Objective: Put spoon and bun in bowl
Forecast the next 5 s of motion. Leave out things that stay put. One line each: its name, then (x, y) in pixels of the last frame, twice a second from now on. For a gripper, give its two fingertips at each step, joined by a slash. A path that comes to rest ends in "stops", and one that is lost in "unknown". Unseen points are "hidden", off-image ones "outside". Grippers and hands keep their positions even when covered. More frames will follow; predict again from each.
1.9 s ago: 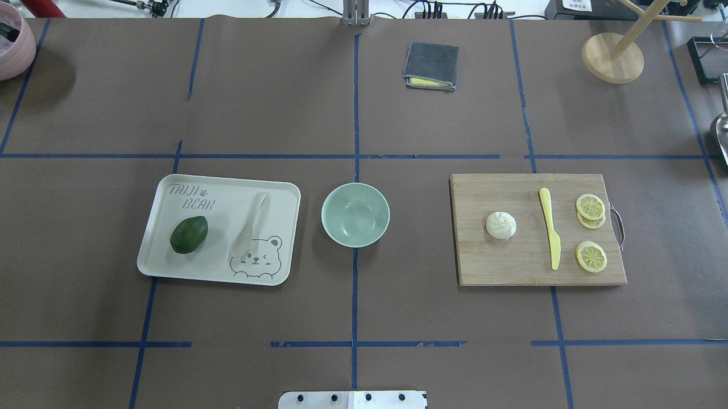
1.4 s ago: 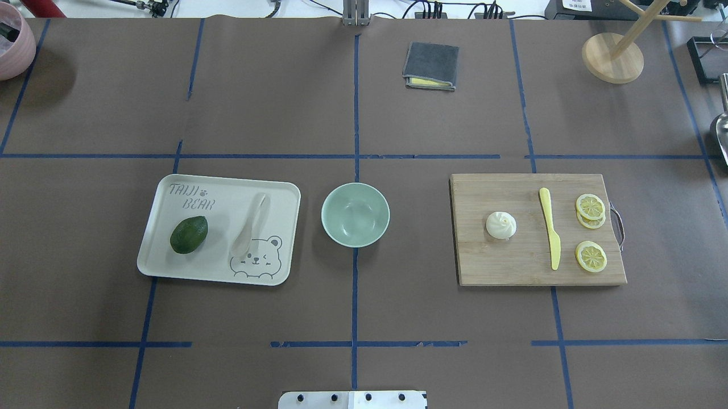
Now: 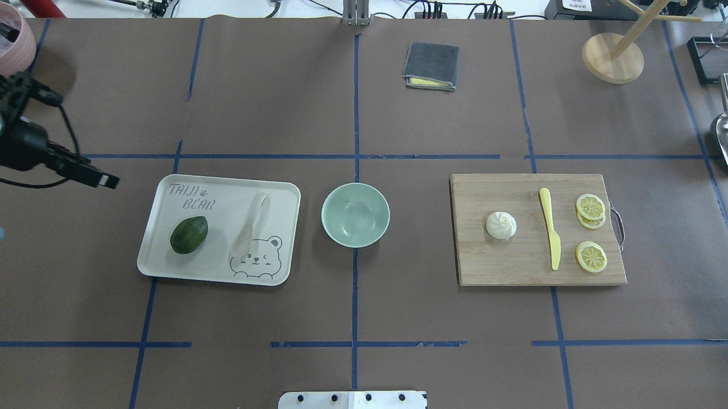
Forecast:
white ceramic spoon: (249, 226) (249, 226) (249, 226) (249, 226) (250, 224) (271, 211) (327, 194) (357, 193) (358, 199) (359, 204) (359, 206)
robot's left gripper: (91, 167)/(118, 184) (212, 186)/(246, 200) (240, 205)/(271, 219) (240, 208)/(267, 220) (249, 214)/(256, 216) (271, 202)/(278, 204) (333, 176)/(340, 178) (362, 179)/(369, 182) (356, 182)/(372, 188) (317, 162)/(356, 176) (251, 138)/(290, 158)
robot's right gripper: outside outside outside outside outside outside outside outside outside (681, 179)/(715, 180) (552, 177)/(591, 183)

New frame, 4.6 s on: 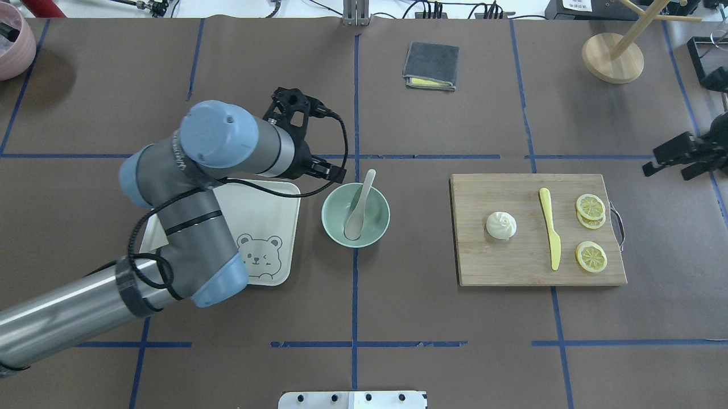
white steamed bun: (500, 225) (500, 225) (500, 225) (500, 225) (500, 225) (500, 225) (492, 221) (471, 206) (414, 196) (369, 193) (364, 208)
robot's left gripper: (297, 158)/(336, 172) (226, 136)/(265, 156) (182, 135)/(220, 154) (180, 133)/(219, 152) (174, 135)/(213, 155) (174, 136)/(213, 156) (174, 136)/(213, 155) (174, 136)/(213, 156) (166, 138)/(206, 157) stops
robot's right gripper: (643, 173)/(679, 176) (526, 188)/(566, 194) (493, 213)/(534, 216) (487, 223)/(527, 225) (486, 227)/(524, 229) (482, 227)/(516, 229) (489, 225)/(497, 225) (467, 208)/(476, 208) (407, 186)/(414, 188) (362, 191)/(375, 195) (348, 201)/(375, 210)

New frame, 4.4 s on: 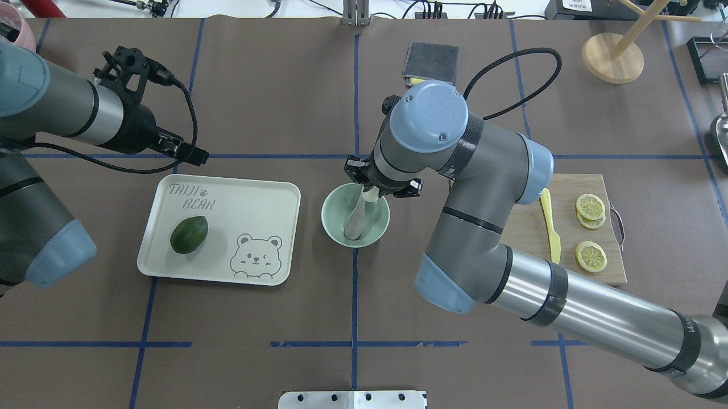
white steamed bun: (371, 189) (365, 204) (360, 220) (356, 232) stops
robot's left gripper: (164, 139)/(204, 158) (164, 139)/(203, 158) (162, 139)/(202, 158) (85, 123)/(126, 146) outside outside outside outside outside outside outside
robot's right gripper: (369, 188)/(379, 191) (350, 198)/(375, 207) (343, 198)/(382, 211) (415, 179)/(458, 192) (564, 157)/(609, 159) (716, 158)/outside outside stops

